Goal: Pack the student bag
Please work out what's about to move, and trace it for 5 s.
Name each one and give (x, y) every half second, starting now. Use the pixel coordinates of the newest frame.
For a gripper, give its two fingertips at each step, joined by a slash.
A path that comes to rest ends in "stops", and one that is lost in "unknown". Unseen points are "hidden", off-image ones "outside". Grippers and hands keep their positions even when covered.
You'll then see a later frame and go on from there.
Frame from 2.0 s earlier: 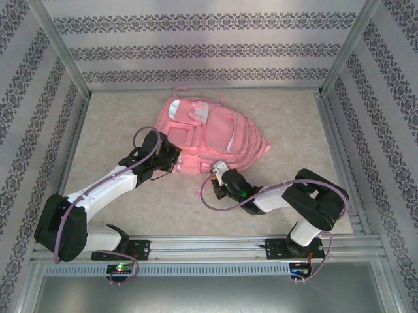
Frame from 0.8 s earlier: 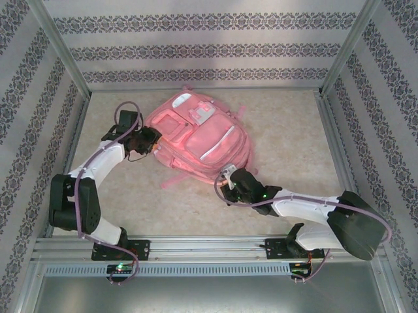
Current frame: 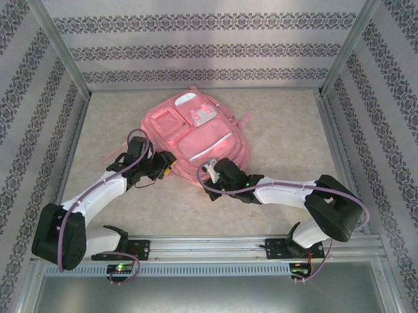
robot's left gripper: (171, 167)/(176, 161) (176, 163)/(179, 159) (178, 158)/(178, 157) (177, 157)/(177, 157) (175, 154)/(175, 154) (164, 149)/(172, 143) (166, 176)/(173, 169) (178, 170)/(180, 167) (179, 168)/(179, 168) (177, 168)/(177, 168) (167, 165)/(167, 165)
robot's right gripper: (204, 185)/(205, 185) (205, 185)/(205, 185) (211, 187)/(212, 187) (219, 185)/(220, 185) (226, 185)/(226, 185) (204, 186)/(204, 186) (202, 187)/(203, 187) (202, 187)/(202, 187) (206, 186)/(207, 186) (216, 184)/(216, 184) (212, 185)/(213, 185)

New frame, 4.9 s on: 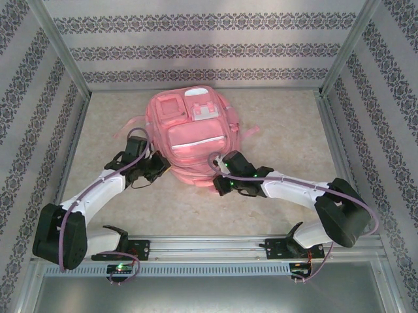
robot's left gripper: (170, 166)/(170, 166) (158, 162)/(164, 157) (164, 170)/(171, 163) (162, 173)/(169, 167) (166, 171)/(168, 170) (164, 169)/(165, 169) (152, 160)/(159, 155) (159, 175)/(168, 166) (162, 175)/(167, 171) (162, 170)/(162, 170) (155, 167)/(157, 165)
robot's right gripper: (216, 183)/(216, 183) (196, 186)/(197, 185) (195, 186)/(195, 185) (194, 185)/(195, 185) (197, 186)/(197, 186) (207, 182)/(207, 182) (203, 183)/(204, 183) (193, 182)/(193, 182) (194, 183)/(194, 183) (201, 180)/(201, 180) (205, 180)/(205, 180)

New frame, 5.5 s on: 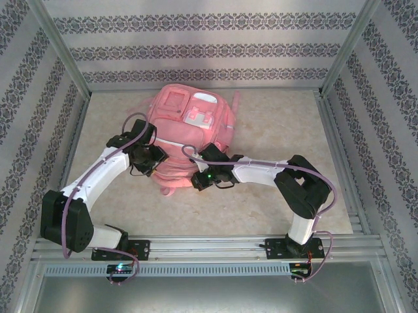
pink backpack: (187, 135) (187, 135) (187, 135) (187, 136) (187, 137) (187, 140) (187, 142) (186, 143) (187, 144) (192, 147) (199, 154)
robot's left gripper: (156, 169)/(165, 160) (168, 177)/(174, 169) (171, 173)/(171, 173) (171, 173)/(171, 172) (170, 173)/(170, 173) (165, 175)/(165, 175) (161, 178)/(162, 178) (160, 181)/(160, 181) (165, 183)/(165, 183) (182, 185)/(182, 185) (201, 199)/(202, 199)
robot's right gripper: (193, 184)/(194, 184) (194, 183)/(194, 183) (198, 183)/(199, 183) (204, 182)/(204, 182) (208, 180)/(209, 180) (210, 180)/(210, 180) (210, 183)/(211, 183) (217, 179)/(217, 179) (221, 177)/(227, 176) (232, 176)/(242, 175) (242, 172)/(251, 172)

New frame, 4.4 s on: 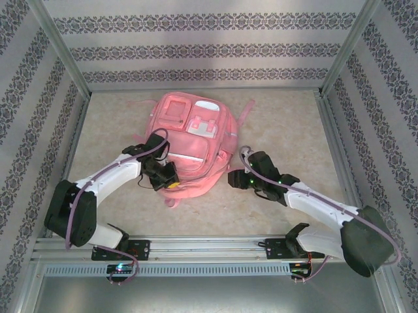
pink backpack: (190, 145) (197, 154) (204, 156) (204, 157) (208, 158) stops
robot's left gripper: (177, 184)/(178, 184) (198, 197)/(199, 197) (199, 199)/(216, 195) (153, 146)/(175, 140) (160, 160)/(177, 151) (128, 152)/(151, 149) (122, 153)/(145, 153) (115, 156)/(137, 153) (114, 154)/(136, 151) stops
robot's right gripper: (230, 176)/(239, 176) (241, 172)/(250, 172) (244, 165)/(254, 165) (245, 157)/(254, 159) (244, 154)/(260, 158) (256, 136)/(278, 139) (275, 148)/(297, 150) (278, 155)/(299, 159) (274, 143)/(296, 145) (268, 143)/(290, 142) (266, 146)/(288, 144)

